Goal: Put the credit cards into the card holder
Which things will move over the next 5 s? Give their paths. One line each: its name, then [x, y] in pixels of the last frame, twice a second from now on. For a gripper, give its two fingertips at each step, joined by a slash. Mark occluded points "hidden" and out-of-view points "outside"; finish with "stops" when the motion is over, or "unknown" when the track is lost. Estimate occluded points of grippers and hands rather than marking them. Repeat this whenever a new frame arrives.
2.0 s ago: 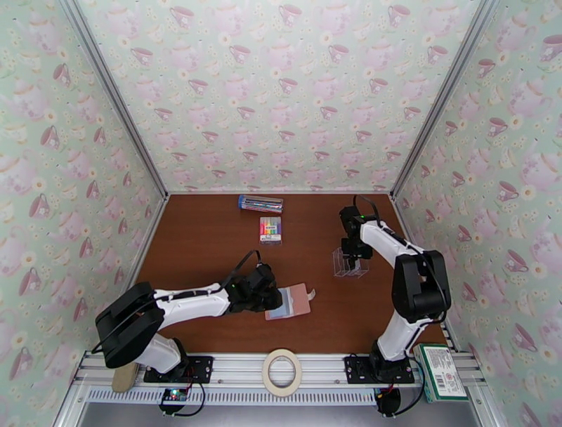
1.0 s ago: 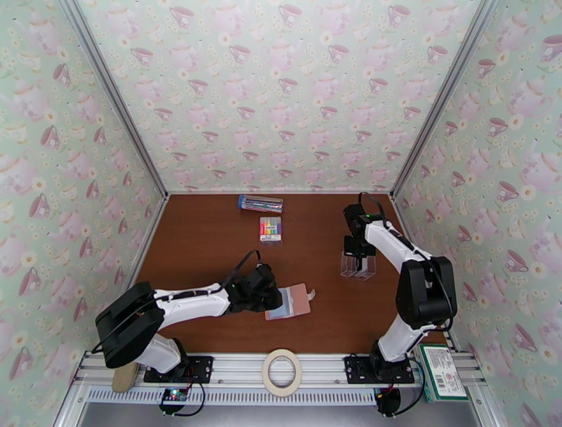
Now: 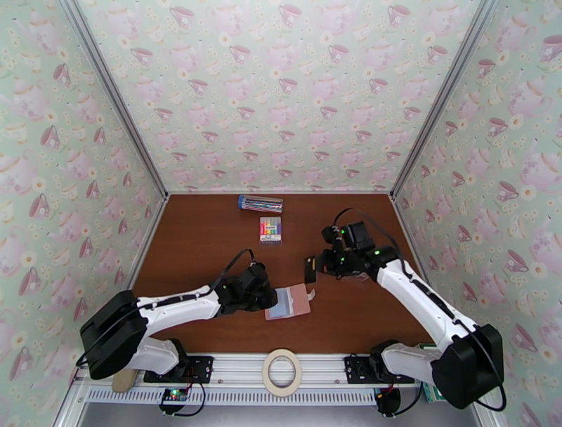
black credit card: [310, 270] [296, 288] [290, 296] [289, 297] [289, 298] [289, 299] [289, 299] [288, 299] [287, 300] [284, 301] [282, 301]
right gripper: [313, 264]/[314, 267] [298, 282]/[300, 285] [292, 290]/[294, 292] [292, 290]/[294, 293] [292, 291]/[294, 294] [292, 292]/[294, 294] [292, 292]/[294, 295] [292, 293]/[294, 296] [290, 293]/[292, 296] stops

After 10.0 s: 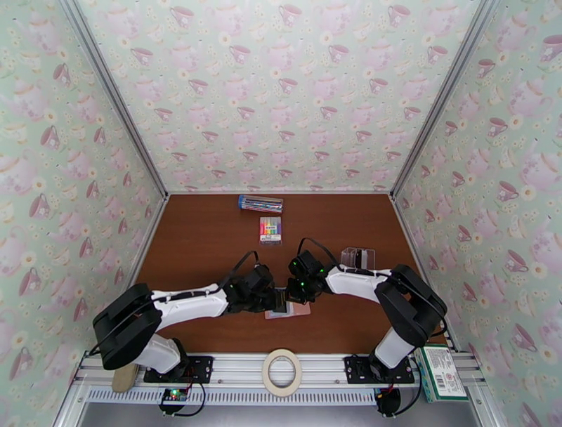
black credit card: [278, 301] [280, 300] [288, 296] [292, 298] stops
left gripper: [276, 300]/[275, 305] [281, 299]/[280, 303] [289, 296]/[288, 300] [291, 291]/[290, 296] [293, 286]/[292, 292] [284, 294]/[284, 299] stops
right gripper: [285, 296]/[287, 300] [284, 293]/[288, 299] [292, 292]/[295, 297] [311, 273]/[313, 278] [329, 254]/[332, 258] [350, 256]/[355, 258] [353, 258]/[359, 260] [355, 259]/[361, 261] [358, 261]/[363, 262] [361, 261]/[366, 262] [365, 261]/[368, 261]

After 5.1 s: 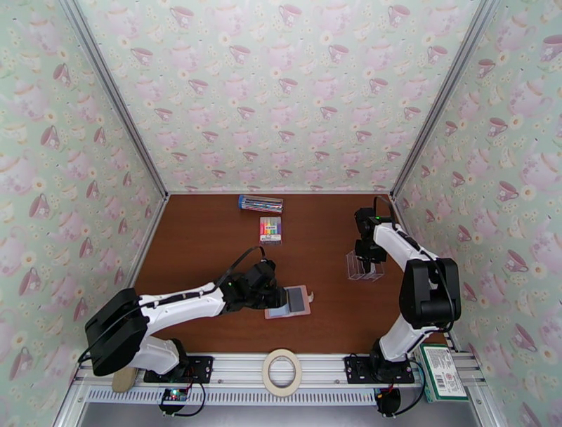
black credit card: [366, 263] [364, 254] [357, 248] [335, 250] [317, 261] [302, 272] [300, 275] [297, 278] [298, 281] stops
left gripper: [284, 298]/[284, 300] [284, 298]/[284, 300] [284, 296]/[284, 299] [283, 286]/[283, 293] [282, 281]/[287, 290] [282, 279]/[292, 288] [285, 281]/[292, 289] [287, 283]/[292, 289] [292, 286]/[295, 290] stops
right gripper: [365, 261]/[368, 261] [363, 253]/[366, 254] [358, 247]/[360, 248] [338, 248]/[340, 249] [322, 259]/[323, 261] [310, 271]/[310, 273] [307, 274]/[308, 276] [305, 276]/[305, 279] [307, 277]/[302, 283] stops

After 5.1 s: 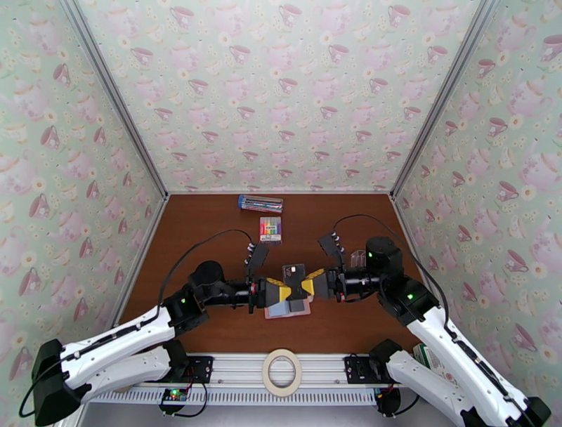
black credit card: [294, 282] [294, 282] [292, 281] [294, 300] [293, 299] [291, 299] [290, 299] [289, 299] stops
left gripper: [289, 288]/[291, 291] [287, 286]/[291, 291] [273, 279]/[274, 287] [274, 298]/[274, 302] [277, 299]/[277, 302] stops
right gripper: [305, 278]/[301, 284] [300, 281]/[300, 284] [296, 279]/[297, 281] [297, 295]/[299, 297] [295, 294]/[297, 297] [294, 294]/[296, 296] [293, 294]/[295, 297] [292, 294]/[295, 300] [291, 295]/[295, 302] stops

